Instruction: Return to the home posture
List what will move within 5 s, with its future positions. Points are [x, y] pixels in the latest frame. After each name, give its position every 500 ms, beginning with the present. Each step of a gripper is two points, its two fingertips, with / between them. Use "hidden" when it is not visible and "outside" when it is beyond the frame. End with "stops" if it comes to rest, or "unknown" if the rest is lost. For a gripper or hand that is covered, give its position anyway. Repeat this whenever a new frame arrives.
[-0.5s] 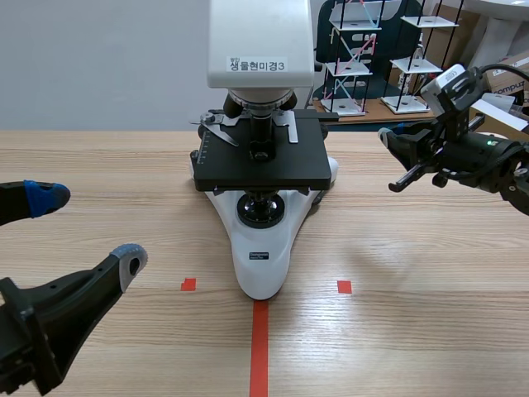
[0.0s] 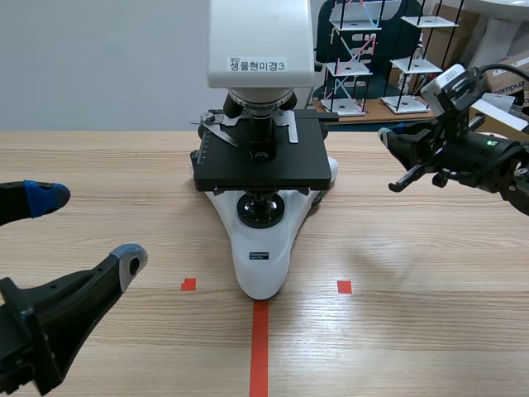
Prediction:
robot's right gripper: [388, 129]/[388, 129] [388, 129]/[388, 129] [393, 135]/[394, 135] [429, 217]/[444, 208] [467, 231]/[527, 185] [462, 252]/[519, 208] [441, 277]/[514, 211] stops

